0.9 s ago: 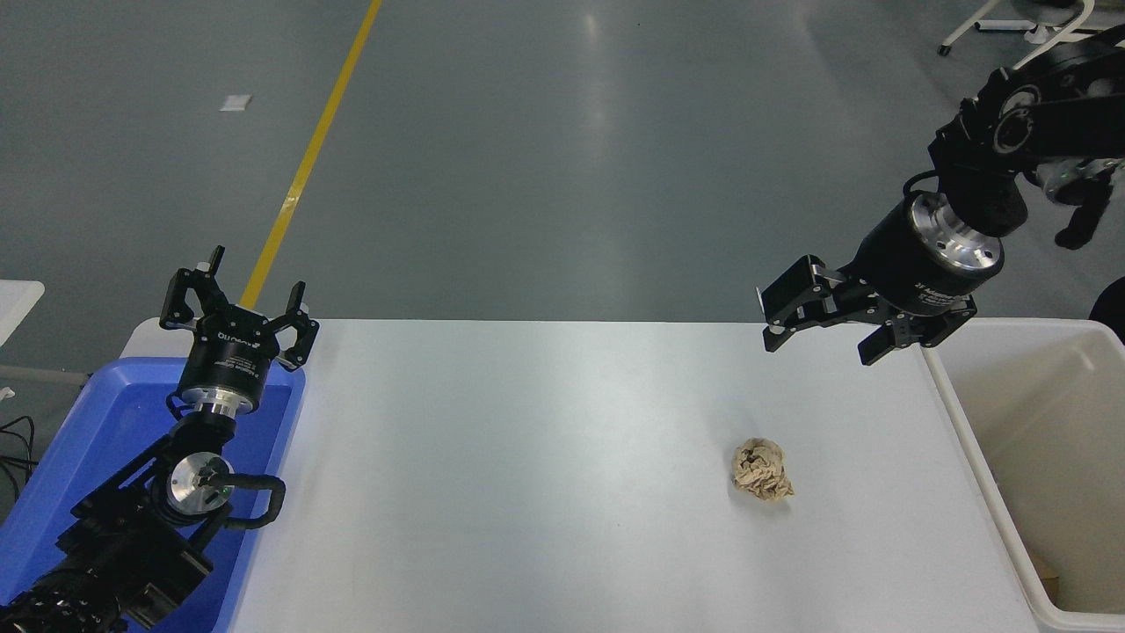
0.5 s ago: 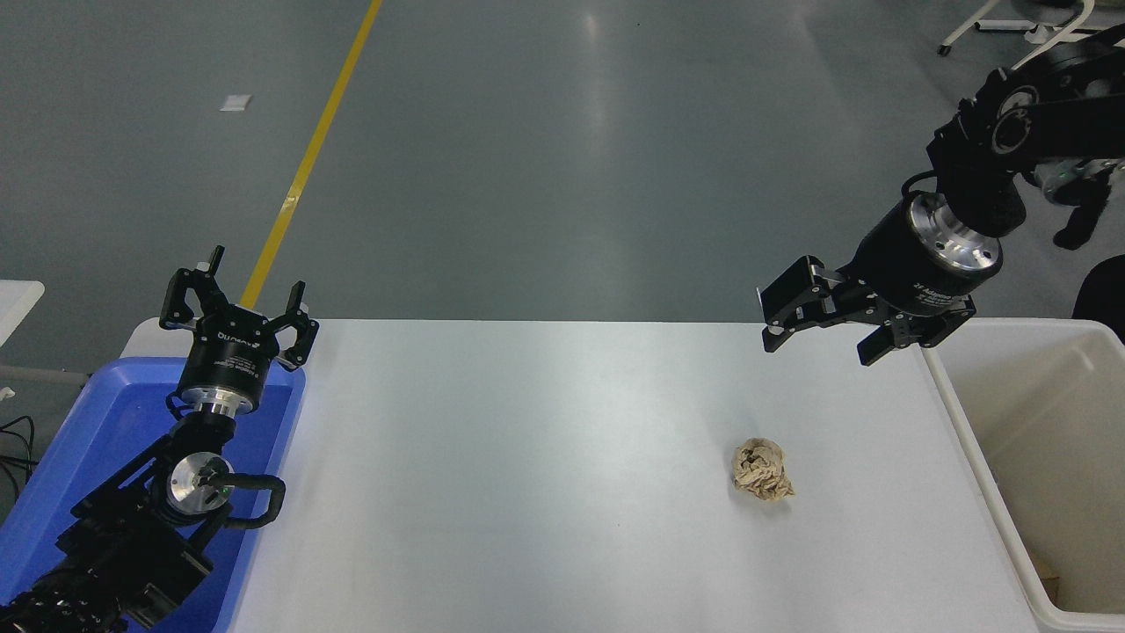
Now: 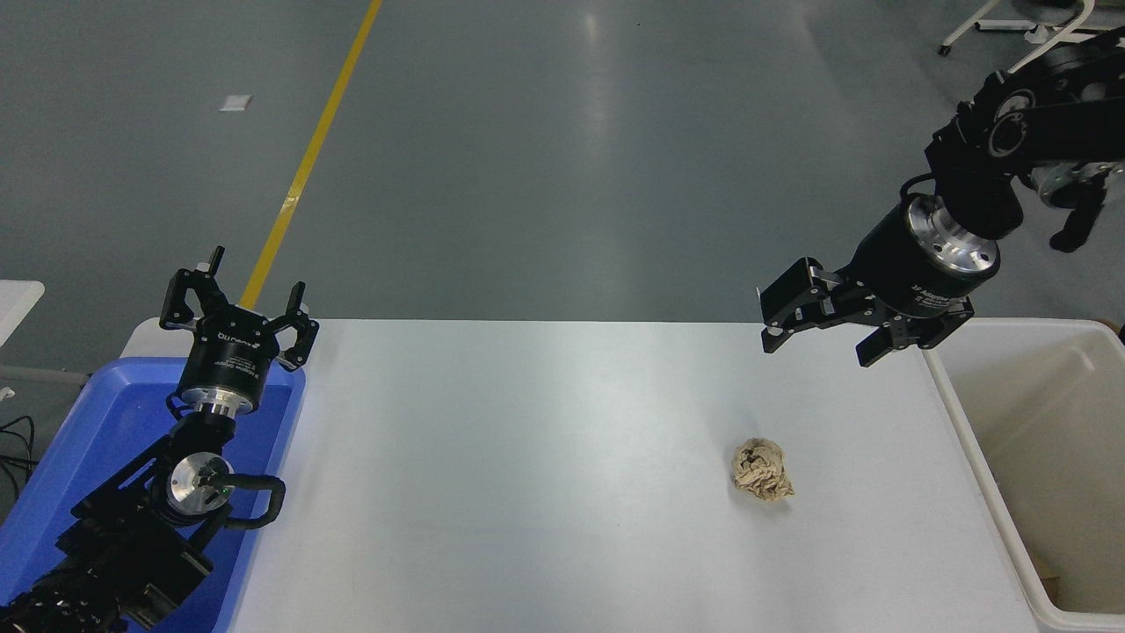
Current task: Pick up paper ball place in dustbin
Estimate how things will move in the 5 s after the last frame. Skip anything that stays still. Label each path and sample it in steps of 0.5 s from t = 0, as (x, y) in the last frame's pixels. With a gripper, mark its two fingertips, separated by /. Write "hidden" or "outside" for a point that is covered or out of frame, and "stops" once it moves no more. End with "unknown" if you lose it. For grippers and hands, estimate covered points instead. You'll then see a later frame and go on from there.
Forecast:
crumpled brown paper ball: (761, 469) (761, 469) (761, 469) (761, 469) (761, 469) (761, 469) (761, 469) (761, 470) (765, 475) (782, 459) (838, 371)
right gripper: (768, 348)/(863, 362) (771, 354)/(866, 369) (777, 359)/(872, 375) (782, 361)/(877, 376) (791, 371)/(883, 390) (774, 394)/(857, 412) (760, 422)/(821, 436) (742, 445)/(784, 463) (744, 464)/(775, 478) (763, 452)/(787, 470) (827, 360)/(851, 379)

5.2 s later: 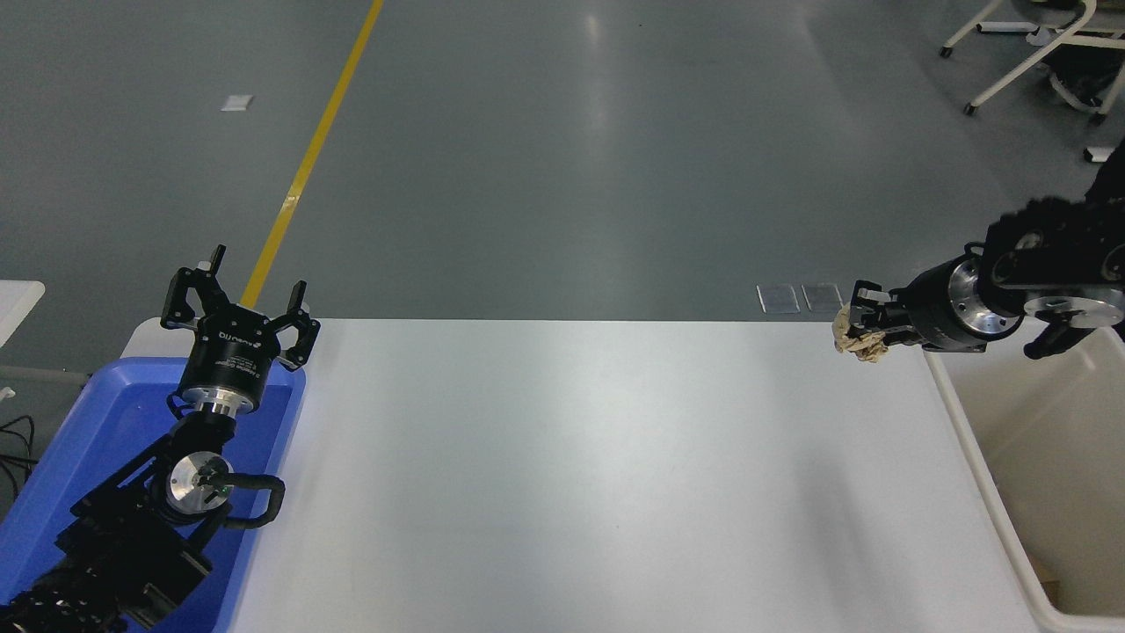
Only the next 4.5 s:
crumpled brown paper ball: (861, 334) (917, 203) (988, 186) (1118, 213) hidden hidden (1060, 478) hidden hidden hidden
right gripper: (854, 322)/(877, 341) (908, 200)/(944, 212) (946, 178)/(984, 188) outside outside outside (1050, 444)/(1074, 486) (1032, 400)/(1042, 474) (966, 330)/(985, 388) (864, 268)/(893, 286)

